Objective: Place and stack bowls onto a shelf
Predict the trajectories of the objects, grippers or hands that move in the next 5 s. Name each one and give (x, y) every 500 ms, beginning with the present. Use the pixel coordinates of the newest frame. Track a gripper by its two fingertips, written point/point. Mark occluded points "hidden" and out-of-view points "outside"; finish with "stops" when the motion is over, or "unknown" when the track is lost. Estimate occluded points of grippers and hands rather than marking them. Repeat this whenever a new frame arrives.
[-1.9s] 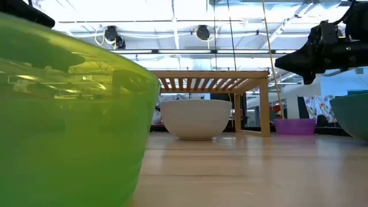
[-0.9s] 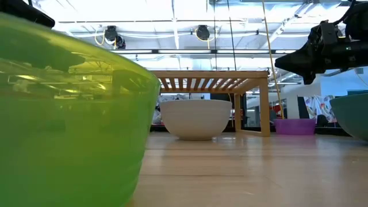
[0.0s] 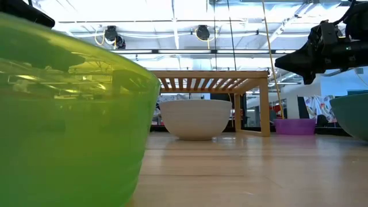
robot's left gripper: (88, 43)/(85, 42) (88, 43)/(85, 42) (92, 31)/(90, 28) (93, 25)/(90, 22) stops
robot's right gripper: (276, 65)/(276, 68) (276, 51)/(275, 54) (289, 28)/(288, 31) (313, 12)/(311, 15) (310, 32)/(308, 34) (298, 36)/(296, 39) (333, 35)/(328, 41) outside/(363, 77) (353, 83)/(348, 88) (363, 99)/(357, 103) (355, 110)/(354, 114)

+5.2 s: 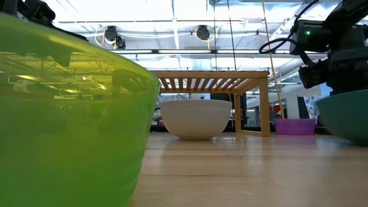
teal bowl: (361, 116) (333, 106) (293, 38) (259, 10) (224, 12) (196, 14) (175, 23) (169, 45) (170, 56) stops
robot's right gripper: (349, 112)/(349, 112) (325, 107)/(325, 107) (283, 49)/(283, 49) (250, 19)/(250, 19) (223, 23)/(223, 23) (201, 19)/(201, 19) (178, 26)/(178, 26) (176, 52)/(176, 52) (183, 61)/(183, 61) (182, 61)/(182, 61) (173, 54)/(174, 55)

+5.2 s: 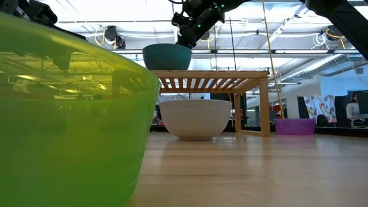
teal bowl: (167, 57) (167, 57) (167, 57) (165, 57) (163, 56) (162, 56) (167, 57) (167, 57) (163, 58) (159, 58) (159, 58)
robot's right gripper: (171, 52)/(172, 53) (179, 35)/(179, 35) (208, 29)/(208, 29) (208, 61)/(208, 61) (193, 59)/(193, 59) (187, 54)/(187, 54) (192, 61)/(192, 61) (190, 65)/(190, 65) (185, 61)/(185, 61) (189, 60)/(189, 60) (224, 34)/(224, 34)

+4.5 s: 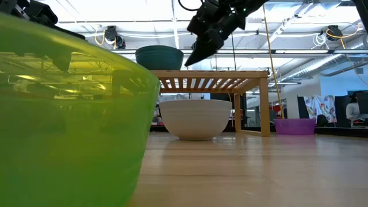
robot's left gripper: (91, 25)/(89, 21) (92, 19)/(89, 15) outside outside outside outside (76, 8)/(76, 6) (56, 27)/(56, 25) (58, 30)/(58, 29) (55, 41)/(54, 37) (29, 57)/(24, 54)
robot's right gripper: (189, 60)/(189, 60) (224, 34)/(224, 34) (234, 19)/(234, 19) (248, 32)/(248, 32) (250, 28)/(250, 28) (256, 19)/(256, 19) (255, 17)/(255, 17) (249, 13)/(249, 13) stops

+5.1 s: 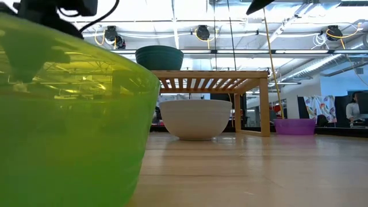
pink bowl: hidden hidden hidden hidden hidden (30, 99) (55, 72) (87, 35) (120, 5) (142, 19) (151, 35)
robot's left gripper: (25, 64)/(19, 61) (25, 75)/(20, 72) (27, 79)/(22, 77) (31, 84)/(26, 82) (37, 91)/(33, 89) (37, 96)/(37, 96) (69, 62)/(69, 62) (87, 2)/(86, 2) outside (144, 16)/(144, 16) (149, 36)/(149, 35)

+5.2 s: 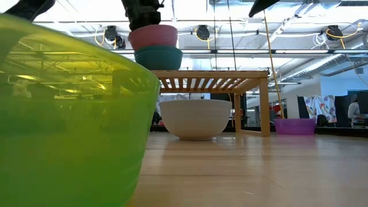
pink bowl: (153, 40) (156, 46) (159, 51) (160, 54) stops
robot's left gripper: (151, 42)/(151, 42) (152, 48)/(152, 47) (156, 45)/(156, 44) (154, 34)/(155, 33) outside outside outside stops
robot's right gripper: (250, 14)/(250, 14) (250, 14)/(250, 14) (250, 14)/(250, 14) (250, 14)/(250, 14) (256, 16)/(256, 16) (264, 23)/(263, 24) (294, 25)/(291, 28) (305, 68)/(304, 70) (284, 80)/(286, 82) (282, 86)/(287, 87) (281, 98)/(286, 99)

